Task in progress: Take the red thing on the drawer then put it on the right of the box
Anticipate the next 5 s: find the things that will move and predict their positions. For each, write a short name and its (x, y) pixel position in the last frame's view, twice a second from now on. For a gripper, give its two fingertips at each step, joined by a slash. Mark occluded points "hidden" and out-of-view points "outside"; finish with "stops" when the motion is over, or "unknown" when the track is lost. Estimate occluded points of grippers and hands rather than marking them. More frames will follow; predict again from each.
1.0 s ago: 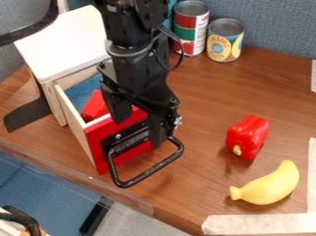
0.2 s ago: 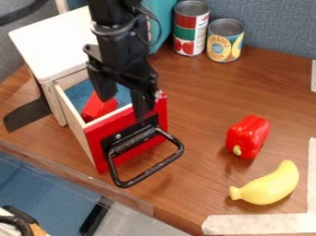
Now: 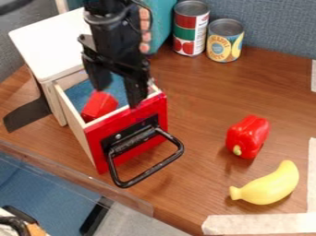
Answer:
red hexagonal block: (99, 107) (99, 107) (99, 107) (99, 107) (99, 107) (99, 107) (109, 92) (122, 73) (145, 54) (183, 45) (216, 67)
black robot gripper: (100, 89)/(135, 107) (87, 77)/(120, 93) (80, 74)/(112, 90) (81, 84)/(112, 98) (83, 94)/(112, 107) (85, 104)/(112, 116) (96, 89)/(123, 101) (109, 68)/(136, 80) (132, 49)/(160, 61) (171, 42)/(199, 51) (203, 61)/(230, 72)

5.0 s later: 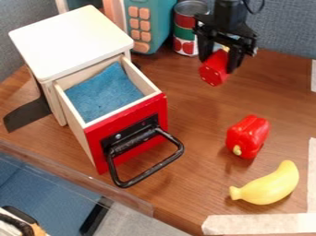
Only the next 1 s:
red hexagonal block: (216, 67) (221, 82) (221, 87)
black robot gripper: (203, 61)/(230, 72) (209, 76)/(234, 87) (208, 80)/(235, 93)

